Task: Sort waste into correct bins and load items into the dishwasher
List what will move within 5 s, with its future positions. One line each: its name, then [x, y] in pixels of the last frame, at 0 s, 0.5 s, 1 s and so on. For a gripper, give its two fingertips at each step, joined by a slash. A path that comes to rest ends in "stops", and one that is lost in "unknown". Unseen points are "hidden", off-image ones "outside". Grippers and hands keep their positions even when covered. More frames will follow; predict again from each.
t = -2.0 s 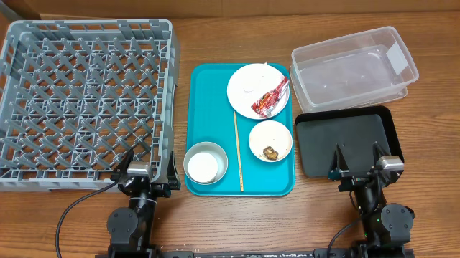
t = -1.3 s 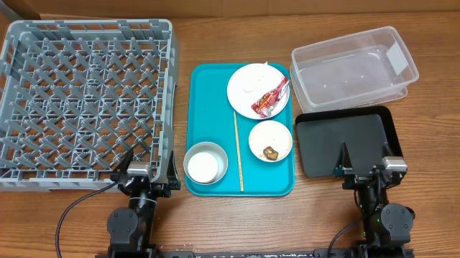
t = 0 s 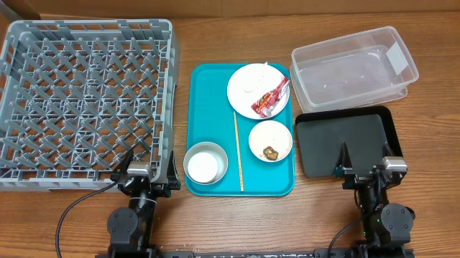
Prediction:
red snack wrapper: [270, 98] [270, 98] [270, 98] [270, 98] [270, 98] [270, 98] [270, 98] [270, 98] [273, 97] [300, 82] [327, 67]
robot's left gripper: [133, 151]/[172, 152] [134, 156]/[171, 156] [125, 150]/[166, 150] stops
robot's right gripper: [344, 143]/[384, 145] [343, 145]/[379, 149] [349, 142]/[387, 146] [343, 132]/[382, 140] [325, 127]/[361, 134] [302, 86]/[341, 89] [259, 73]/[294, 74] [252, 93]/[280, 99] [266, 108]/[269, 108] [283, 73]/[284, 73] [336, 51]/[349, 58]

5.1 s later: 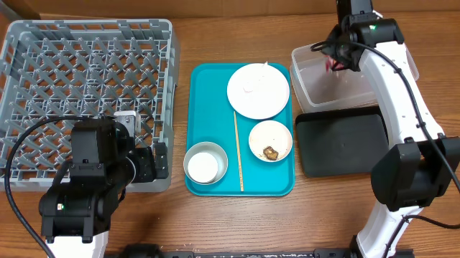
red snack wrapper: [333, 64] [336, 68] [340, 72] stops
crumpled white napkin: [254, 80] hidden hidden hidden hidden hidden hidden hidden [310, 80] stops
robot's right gripper: [331, 48]/[349, 57] [257, 43]/[287, 45] [243, 71]/[267, 74] [248, 84]/[257, 85] [251, 87]/[255, 88] [259, 94]/[259, 94] [312, 57]/[313, 57] [319, 64]/[343, 73] [328, 87]/[355, 97] [302, 119]/[332, 123] [242, 133]/[264, 130]

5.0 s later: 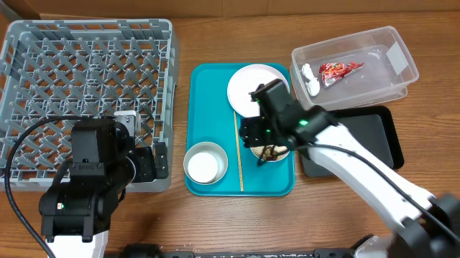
small pale pink bowl: [270, 141] [270, 141] [271, 141] [273, 143] [283, 142] [305, 133] [321, 129] [324, 132] [342, 126] [343, 123] [345, 120]
brown food scrap: [270, 153] [270, 153] [271, 153] [273, 155] [284, 152] [307, 141] [323, 133] hidden [354, 152] stops
white rice: [269, 146] [269, 146] [270, 147] [273, 149] [283, 147] [307, 137] [325, 134] [333, 144] [341, 148] stops
robot's right gripper: [242, 133]/[264, 130] [243, 137]/[256, 137] [249, 141]/[255, 142] [251, 144]/[253, 144] [255, 142]/[255, 142] [287, 114]/[287, 114] [313, 121]/[313, 121] [327, 120]/[327, 120] [349, 113]/[349, 113] [355, 112]/[355, 112] [357, 106]/[357, 106]

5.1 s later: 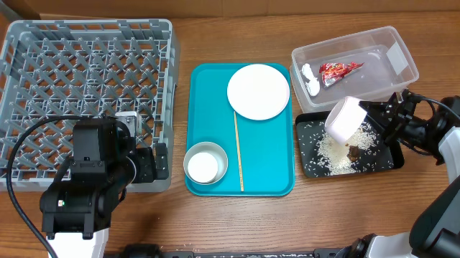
small pale pink bowl: [345, 120] [345, 119] [339, 120] [331, 120] [326, 131] [297, 108] [263, 76] [249, 93] [250, 97] stops
robot's right gripper: [358, 105]/[358, 106] [358, 105]/[358, 105] [352, 105]/[352, 105] [338, 110]/[338, 110] [326, 128]/[326, 129] [287, 114]/[287, 114] [254, 83]/[254, 83] [239, 107]/[246, 103] [236, 119]/[252, 112] [226, 135]/[250, 124] [211, 166]/[228, 159]

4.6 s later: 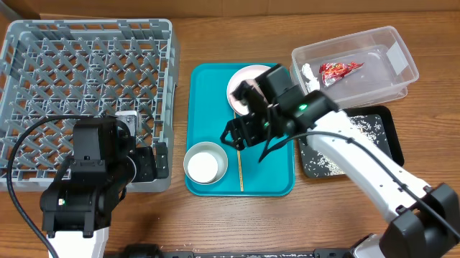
white cup: [203, 166] [203, 166] [207, 167] [215, 154] [235, 117] [241, 100] [233, 104] [233, 104] [233, 102] [206, 108] [153, 118]
robot's left gripper: [124, 153]/[166, 151] [117, 154]/[159, 149] [116, 155]/[158, 150] [116, 155]/[158, 150] [145, 133]/[183, 132] [202, 99]/[220, 113] [230, 101]/[239, 122] [238, 102]/[244, 121] [238, 103]/[243, 119] [219, 104]/[233, 113] [136, 135]/[158, 130]
robot's right gripper: [223, 141]/[242, 133] [212, 168]/[226, 162] [219, 167]/[224, 165] [226, 166]/[226, 166] [255, 108]/[255, 108] [255, 105]/[255, 105] [247, 109]/[247, 109] [246, 109]/[246, 110] [246, 109]/[246, 110] [250, 107]/[262, 110] [296, 115]/[318, 120]

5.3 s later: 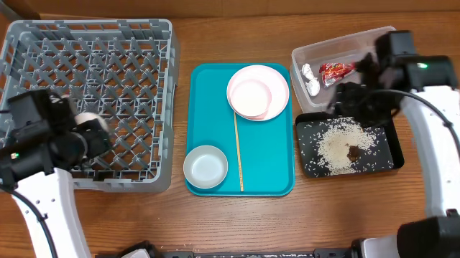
white cup: [91, 126] [97, 135] [102, 142] stops
grey bowl: [206, 166] [206, 166] [206, 166] [206, 166] [206, 166] [206, 166] [198, 150] [181, 121] [139, 86] [128, 71] [123, 66]
robot's left gripper: [80, 150]/[104, 137] [84, 154]/[106, 140] [87, 157]/[118, 136] [84, 134]/[117, 113] [178, 121]/[214, 123] [217, 160]/[240, 166] [224, 169]/[225, 169] [202, 121]/[202, 121] [147, 83]/[147, 83] [148, 75]/[148, 75] [126, 70]/[126, 70]
robot's right gripper: [331, 111]/[357, 118] [339, 112]/[365, 120] [338, 112]/[365, 120] [338, 113]/[365, 121] [336, 117]/[373, 129] stops

